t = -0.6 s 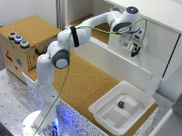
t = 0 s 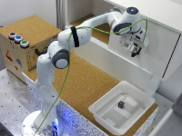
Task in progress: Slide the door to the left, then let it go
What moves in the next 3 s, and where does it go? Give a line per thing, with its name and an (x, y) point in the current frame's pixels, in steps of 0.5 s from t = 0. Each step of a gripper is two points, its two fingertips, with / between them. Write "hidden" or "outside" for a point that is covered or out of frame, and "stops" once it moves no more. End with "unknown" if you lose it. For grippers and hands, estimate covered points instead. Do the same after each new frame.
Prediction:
white sliding cabinet door: (141, 41) (141, 41) (136, 38) (129, 35) (121, 31) (112, 27) (104, 23)
gripper: (139, 46)/(131, 43) (137, 46)/(134, 44) (134, 44)/(131, 43) (126, 40)/(123, 39) (117, 36)/(114, 34) (107, 31)/(104, 30) (97, 25)/(94, 25)

